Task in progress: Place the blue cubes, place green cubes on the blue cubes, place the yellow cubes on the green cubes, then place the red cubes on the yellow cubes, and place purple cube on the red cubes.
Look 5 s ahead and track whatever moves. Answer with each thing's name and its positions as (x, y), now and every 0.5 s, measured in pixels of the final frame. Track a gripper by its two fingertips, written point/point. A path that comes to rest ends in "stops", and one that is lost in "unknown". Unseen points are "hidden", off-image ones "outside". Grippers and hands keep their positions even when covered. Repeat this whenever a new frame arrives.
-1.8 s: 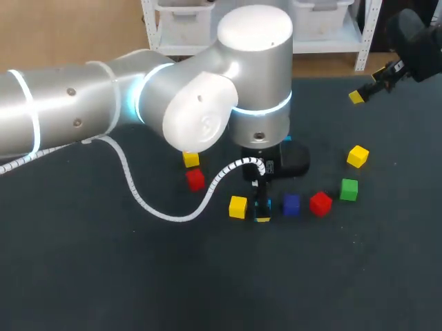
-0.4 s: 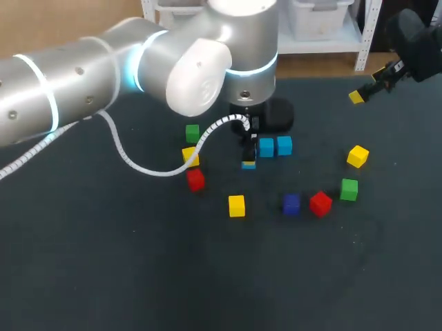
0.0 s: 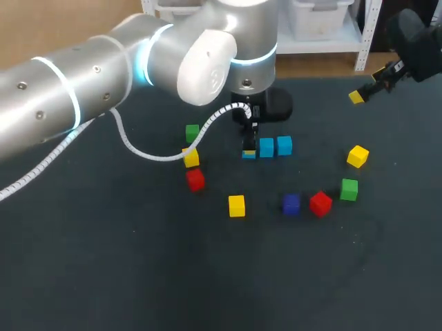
robot's left gripper: (251, 141)/(250, 151) (250, 142)/(250, 151) (252, 139)/(252, 149) (250, 140)/(251, 149) (249, 142)/(250, 151) (250, 143)/(251, 152) (250, 141)/(252, 153) (247, 132)/(252, 157) (243, 123)/(248, 149) (220, 102)/(234, 125) (173, 88)/(199, 109)

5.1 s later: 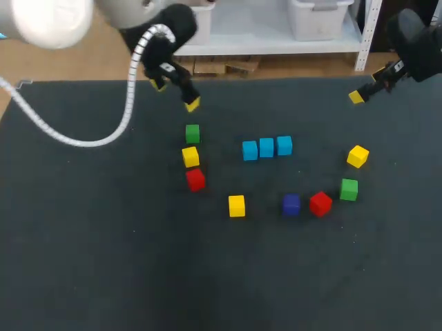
robot's left gripper: (161, 87)/(189, 106) (113, 100)/(149, 113) (107, 101)/(141, 112) (109, 97)/(142, 109) stops
robot's right gripper: (354, 99)/(375, 80) (354, 99)/(375, 80) (354, 99)/(375, 80) (354, 99)/(375, 80) (354, 99)/(375, 80) (355, 105)/(375, 85) (356, 126)/(377, 103) (359, 152)/(376, 129) (359, 160)/(373, 137) (358, 165)/(371, 143) (354, 161)/(366, 139)

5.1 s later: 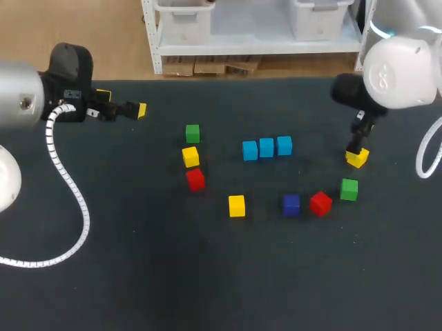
green cube: (349, 190) (349, 190) (349, 190) (349, 190) (347, 176) (327, 142) (302, 133) (288, 133) (281, 135) stops
robot's right gripper: (352, 158)/(364, 135) (357, 173)/(353, 144) (354, 201)/(351, 170) (356, 196)/(353, 177) (351, 186)/(349, 176) (338, 144)/(336, 133) (302, 136)/(299, 125) (291, 133)/(288, 123) (282, 138)/(280, 128) stops

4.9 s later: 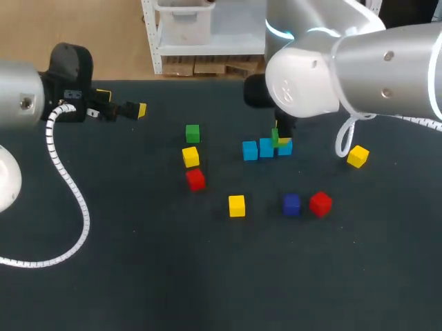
robot's right gripper: (284, 141)/(282, 131) (282, 140)/(280, 130) (282, 140)/(281, 131) (282, 147)/(278, 127) (281, 147)/(277, 121) (281, 143)/(277, 124) (280, 146)/(275, 123) (279, 141)/(274, 110) (298, 106)/(299, 75) (321, 75)/(333, 43) (345, 70)/(364, 39)

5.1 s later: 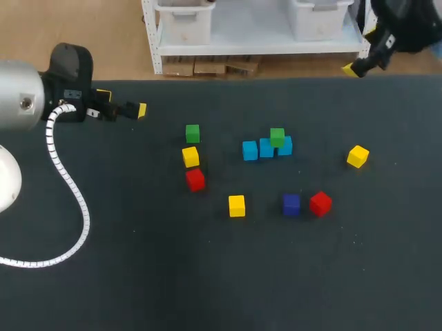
green cube: (193, 134) (193, 134) (193, 134) (193, 134) (193, 134) (193, 134) (193, 134) (193, 134) (192, 133) (196, 126) (205, 119)
robot's left gripper: (109, 97)/(141, 109) (109, 97)/(141, 109) (109, 97)/(141, 109) (109, 97)/(141, 109) (116, 102)/(144, 122) (150, 87)/(165, 114) (180, 97)/(187, 124) (190, 109)/(193, 135) (190, 113)/(192, 138) (192, 123)/(193, 132) (207, 109)/(209, 117)
robot's right gripper: (348, 71)/(368, 41) (361, 75)/(384, 47) stops

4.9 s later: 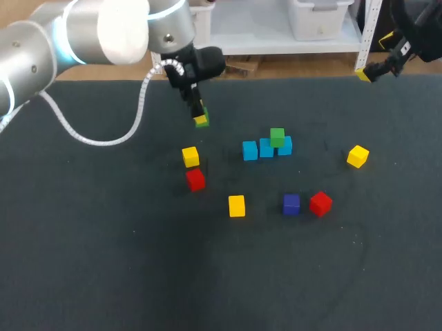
green cube: (201, 118) (223, 121) (240, 131) (248, 135) (256, 140) stops
robot's left gripper: (201, 111)/(202, 119) (222, 115)/(224, 123) (240, 125)/(242, 134) (251, 132)/(252, 141) (256, 135)/(257, 144) (256, 134)/(257, 143) (256, 133)/(257, 142) (255, 133)/(257, 142) (254, 133)/(256, 142) (254, 127)/(257, 147) (253, 116)/(259, 142)

